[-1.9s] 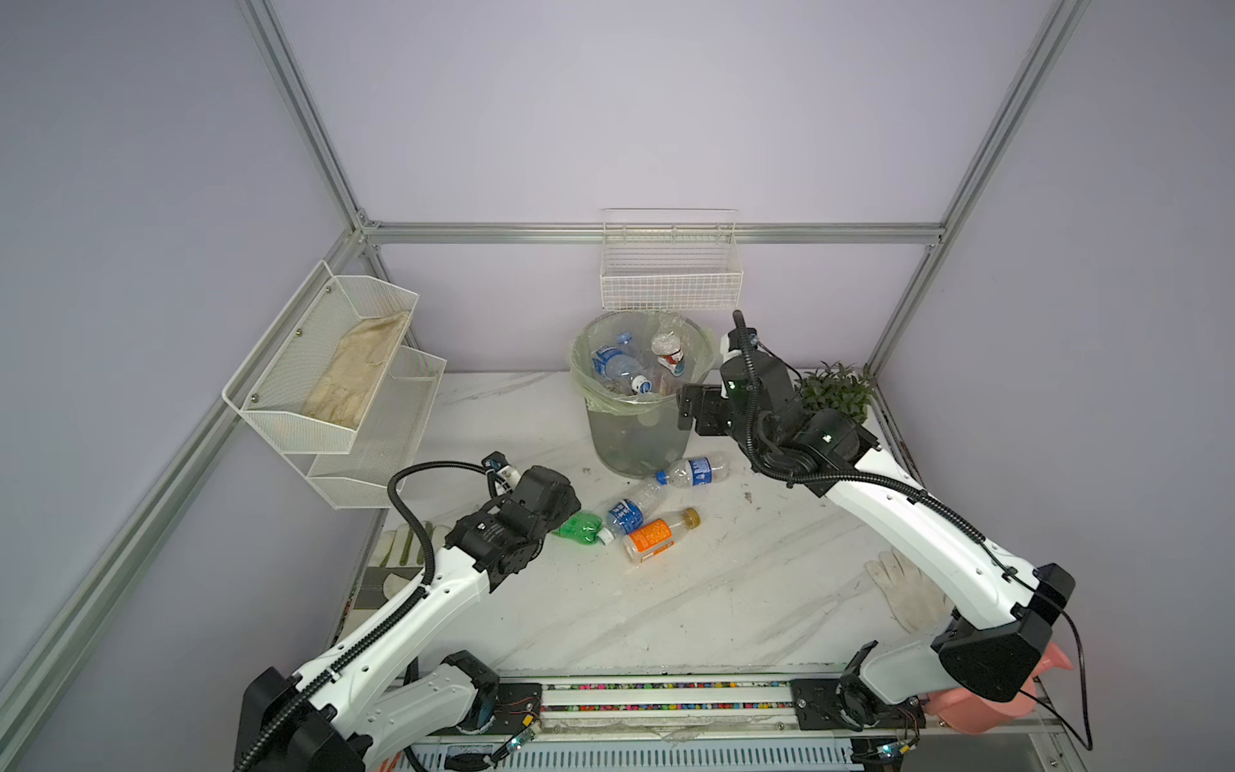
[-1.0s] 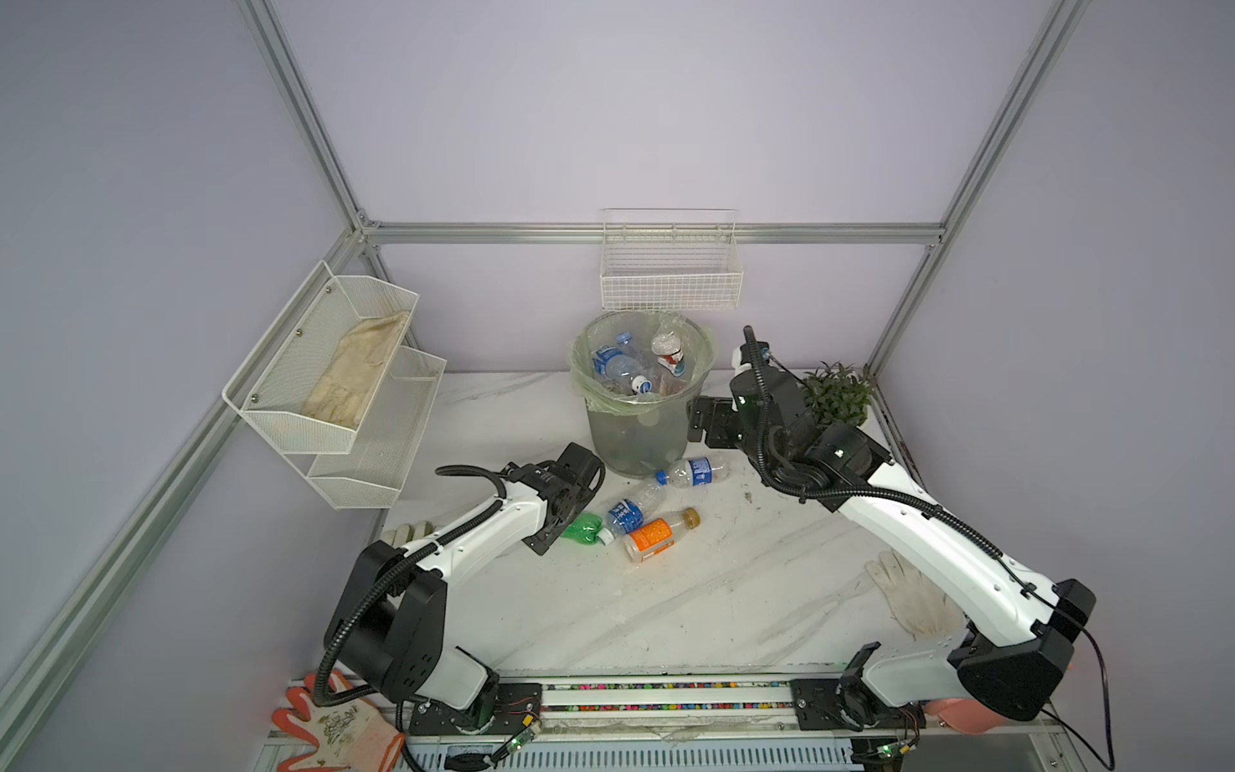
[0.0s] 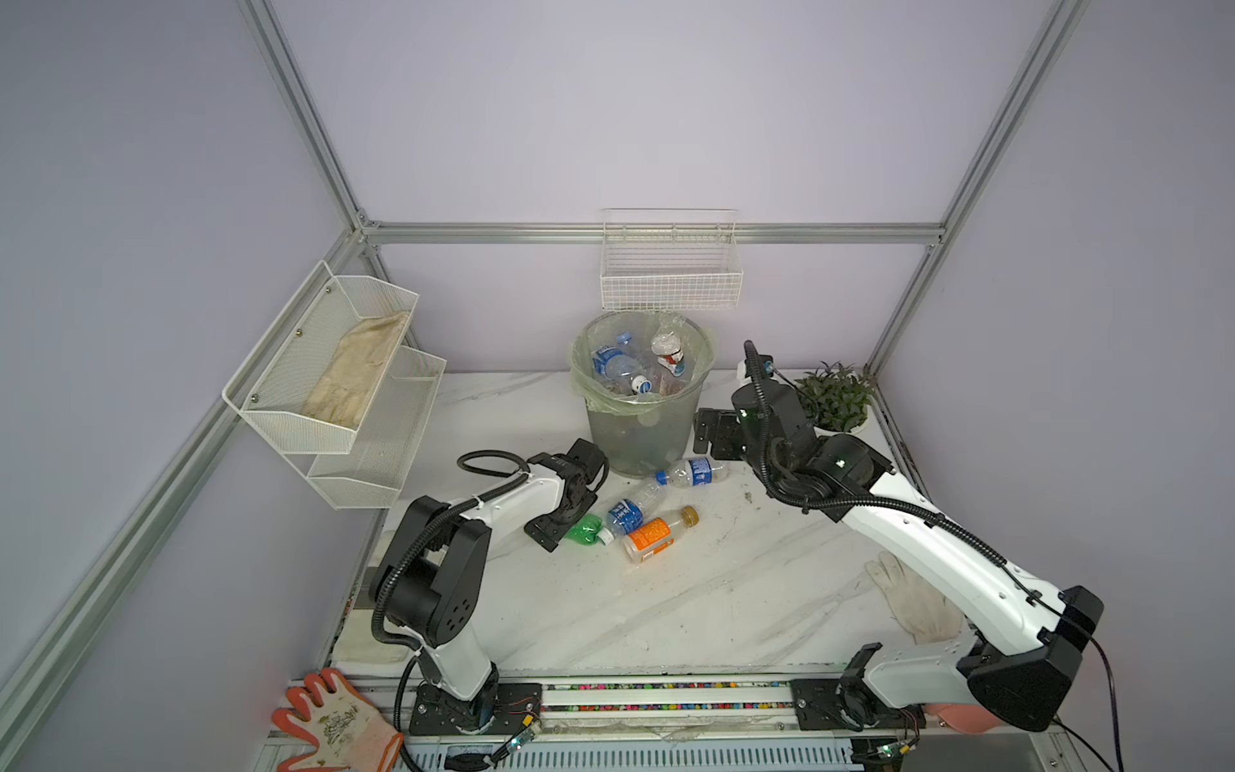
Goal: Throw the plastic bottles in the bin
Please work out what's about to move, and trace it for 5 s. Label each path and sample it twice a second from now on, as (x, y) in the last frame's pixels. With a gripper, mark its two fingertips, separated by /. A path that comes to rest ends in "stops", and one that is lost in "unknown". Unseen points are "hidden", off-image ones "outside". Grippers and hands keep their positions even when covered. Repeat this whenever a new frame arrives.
green plastic bottle: (573, 525) (570, 523) (564, 499) (552, 441) (559, 397) (581, 384) (603, 368) (621, 326) hidden (600, 336) (600, 336)
robot's left gripper: (546, 540)/(575, 506) (555, 538)/(572, 519) (548, 515)/(565, 495) (538, 449)/(562, 433) (552, 397)/(578, 391) (576, 388)/(602, 387) (593, 373)/(620, 376) (617, 314)/(646, 321) (588, 304)/(648, 319) (565, 302)/(630, 318) (549, 315)/(606, 316)
robot's right gripper: (695, 418)/(749, 420) (697, 424)/(751, 427) (701, 423)/(754, 427) (700, 425)/(754, 430) (703, 424)/(756, 429) (708, 425)/(761, 431) (708, 425)/(761, 431) (710, 425)/(763, 431) (727, 424)/(780, 432) (719, 430)/(772, 438) (720, 433)/(773, 441)

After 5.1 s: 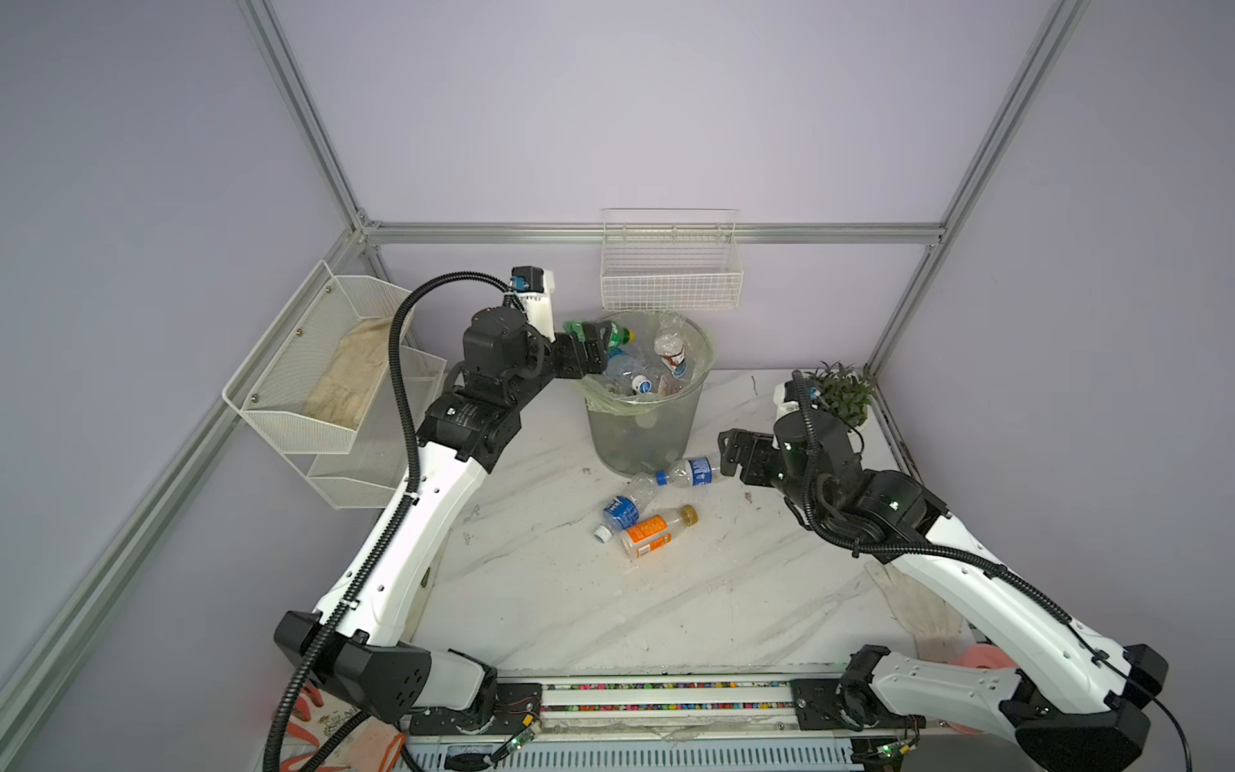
orange-label bottle: (658, 535) (658, 535) (658, 535) (658, 535) (658, 535) (662, 539) (669, 543) (676, 525) (694, 477) (721, 430) (705, 398)
robot's left gripper: (554, 324)/(609, 324) (547, 374)/(599, 373) (514, 408)/(569, 403) (501, 432)/(556, 425) (502, 439)/(556, 431) (501, 446)/(555, 438) stops
robot's right gripper: (720, 437)/(773, 444) (707, 465)/(758, 472) (681, 486)/(728, 498) (668, 506)/(710, 529) (651, 510)/(688, 538) (654, 524)/(683, 548) (658, 529)/(679, 546) (664, 508)/(685, 524) (681, 463)/(701, 477) (711, 409)/(731, 414) (716, 360)/(739, 359)

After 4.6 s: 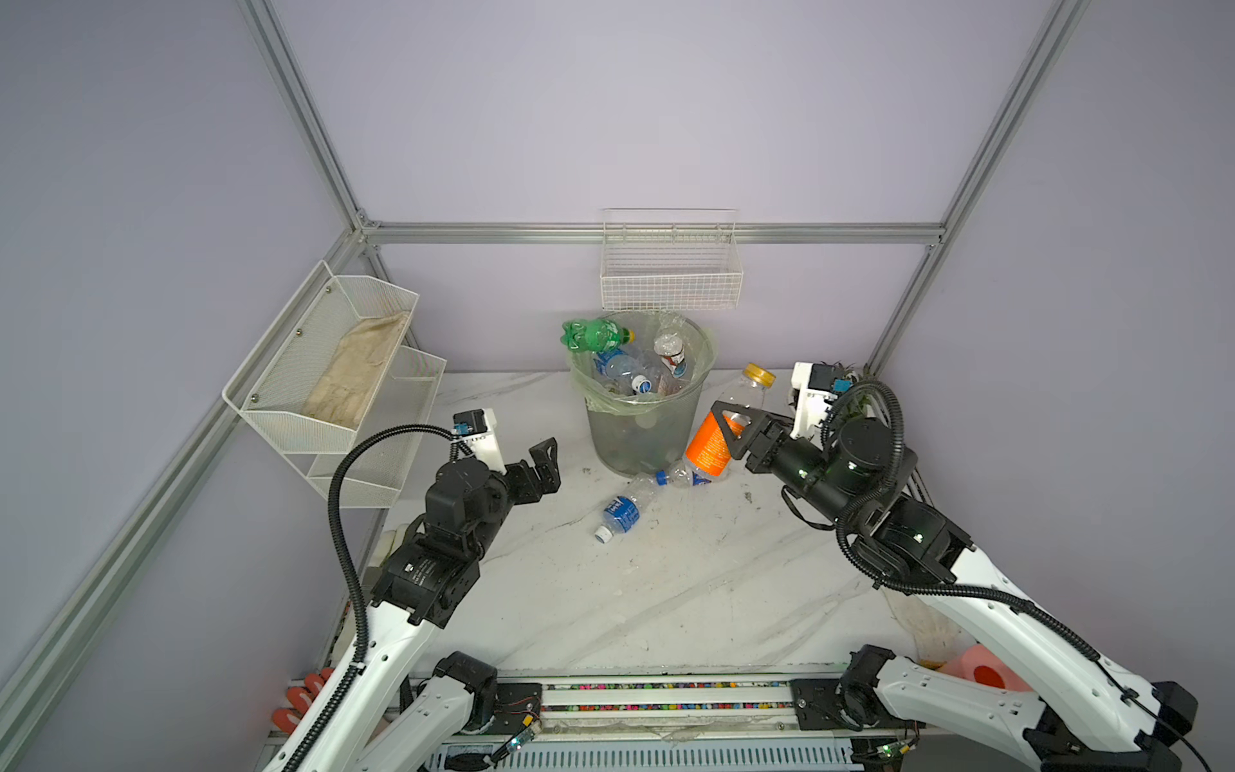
orange-label bottle: (724, 427) (703, 394) (681, 362) (671, 365) stops
robot's left gripper: (500, 450)/(553, 441) (502, 451)/(555, 442) (493, 458)/(547, 449) (500, 459)/(553, 450) (532, 467)/(580, 461) (559, 478)/(603, 474) (581, 494)/(625, 494) (591, 515)/(634, 516) (596, 519)/(640, 522) (600, 521)/(640, 525) (610, 521)/(635, 524)
robot's right gripper: (714, 406)/(734, 409) (710, 350)/(733, 350) (660, 324)/(706, 331) (695, 318)/(740, 325) (703, 345)/(748, 353) (705, 371)/(750, 379) (719, 385)/(763, 396) (730, 398)/(773, 409) (732, 406)/(776, 419) stops

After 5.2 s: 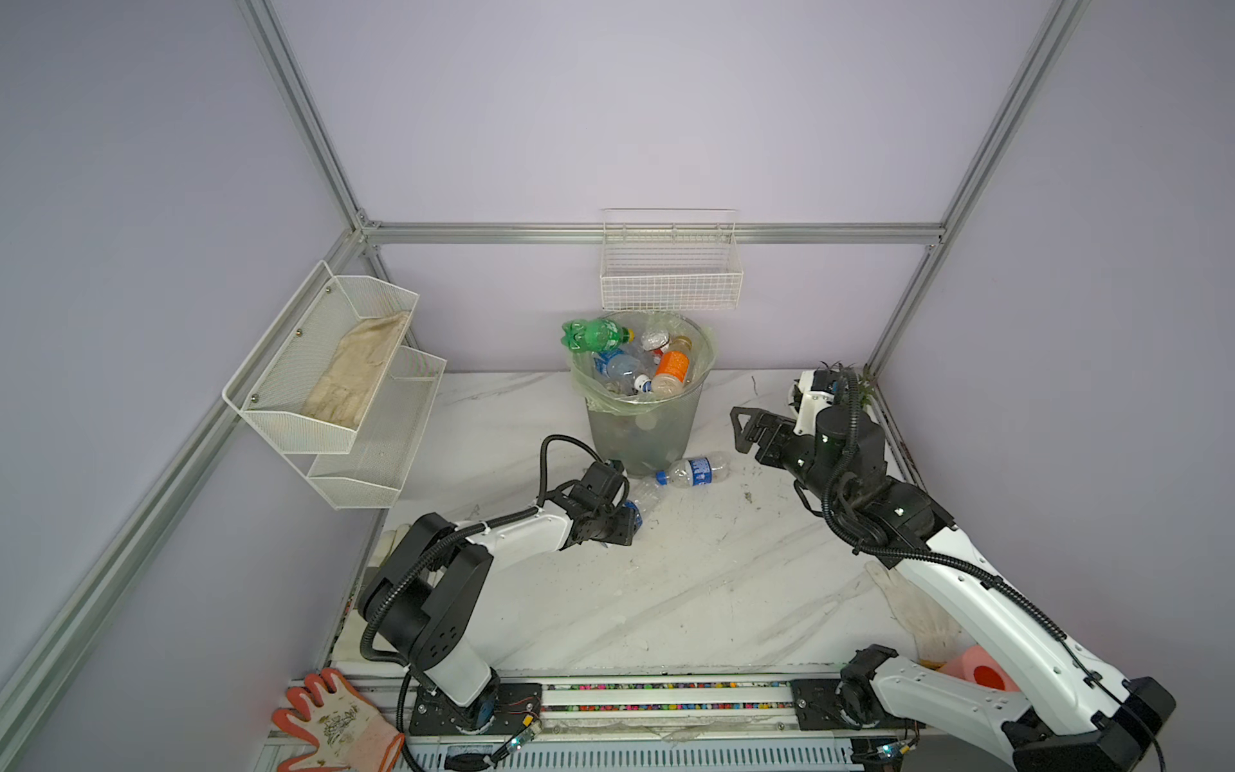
blue-label bottle with white cap: (629, 510) (629, 473) (598, 455) (598, 448) (622, 377) (632, 335) (626, 339) (619, 343) stops
robot's left gripper: (611, 523)/(635, 527) (604, 490)/(630, 495) (575, 475)/(602, 481) (576, 466)/(603, 473) (594, 420)/(622, 428) (627, 327)/(656, 336) (594, 317)/(654, 331) (553, 333)/(616, 349) (533, 382)/(594, 393) (530, 418)/(588, 425) (525, 431)/(583, 436)
robot's right gripper: (734, 410)/(777, 423) (738, 410)/(781, 422) (738, 409)/(781, 423) (743, 409)/(786, 422) (747, 411)/(790, 425) (756, 413)/(799, 427) (763, 417)/(807, 432) (745, 421)/(790, 437) (732, 422)/(771, 447) (722, 446)/(753, 479) (726, 450)/(751, 490)

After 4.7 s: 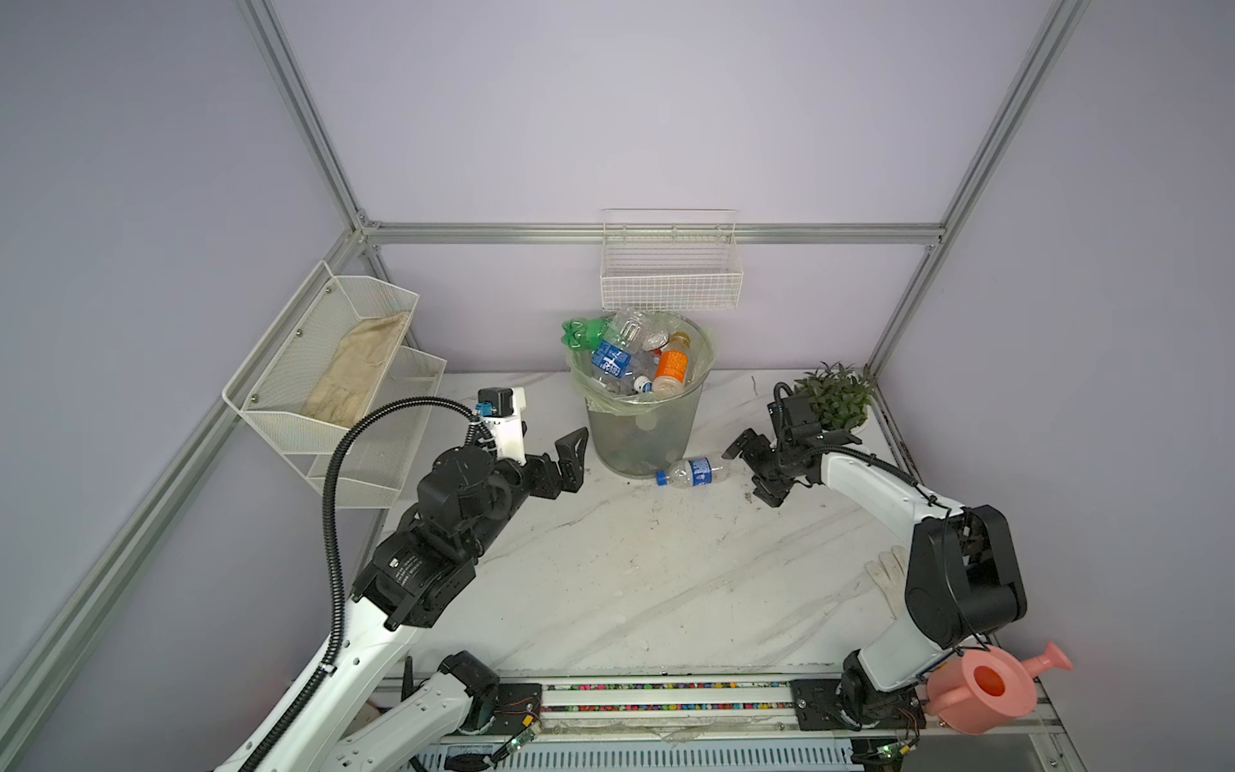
clear bottle with blue cap: (695, 471) (695, 470) (696, 468) (697, 467) (702, 469) (711, 466) (726, 455) (753, 414) (767, 377) (755, 372) (751, 367)
robot's left gripper: (527, 424)/(585, 431) (519, 433)/(578, 438) (513, 440)/(572, 444) (506, 444)/(566, 448) (502, 445)/(562, 448) (501, 445)/(561, 448) (498, 449)/(558, 452) (494, 451)/(555, 454) (511, 448)/(568, 454) (525, 442)/(578, 458) (529, 441)/(581, 462)
robot's right gripper: (723, 455)/(752, 491) (726, 457)/(748, 496) (709, 463)/(728, 500) (695, 451)/(713, 487) (703, 454)/(718, 479) (704, 459)/(716, 477) (725, 438)/(736, 456) (766, 391)/(775, 408) (771, 357)/(782, 367) (748, 363)/(763, 368) (748, 354)/(764, 357)

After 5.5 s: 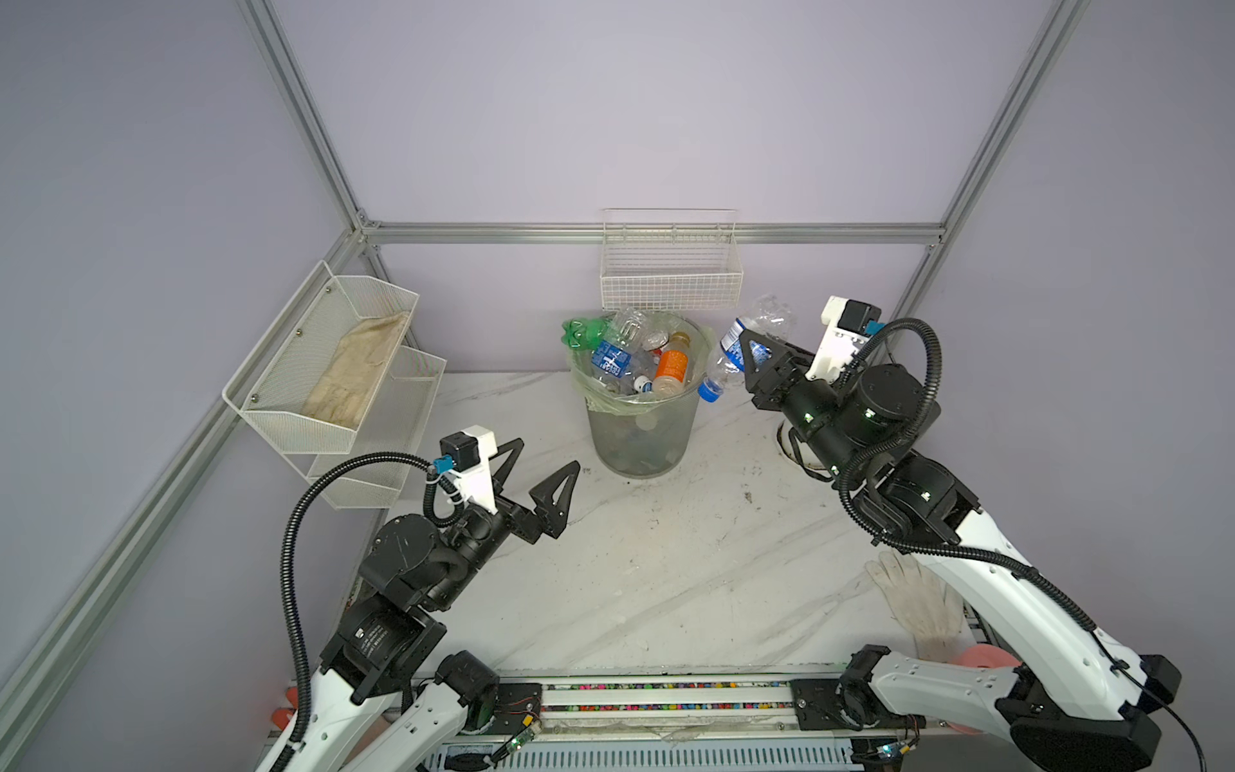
clear bottle with blue cap: (745, 349) (679, 334) (645, 363) stops
robot's left gripper: (525, 442)/(578, 463) (522, 443)/(575, 465) (512, 452)/(566, 475) (514, 451)/(568, 473) (513, 451)/(570, 466) (499, 447)/(559, 451) (506, 463)/(564, 465) (495, 483)/(553, 484) (483, 497)/(539, 493) (477, 492)/(530, 489) (473, 498)/(525, 492)
robot's right gripper: (741, 334)/(758, 338) (673, 318)/(694, 322) (682, 319)/(736, 329) (691, 330)/(745, 339) (743, 364)/(803, 361) (772, 405)/(835, 405) (779, 449)/(841, 450) (796, 485)/(855, 492) (789, 496)/(846, 503) (791, 495)/(847, 504) (802, 485)/(858, 498)

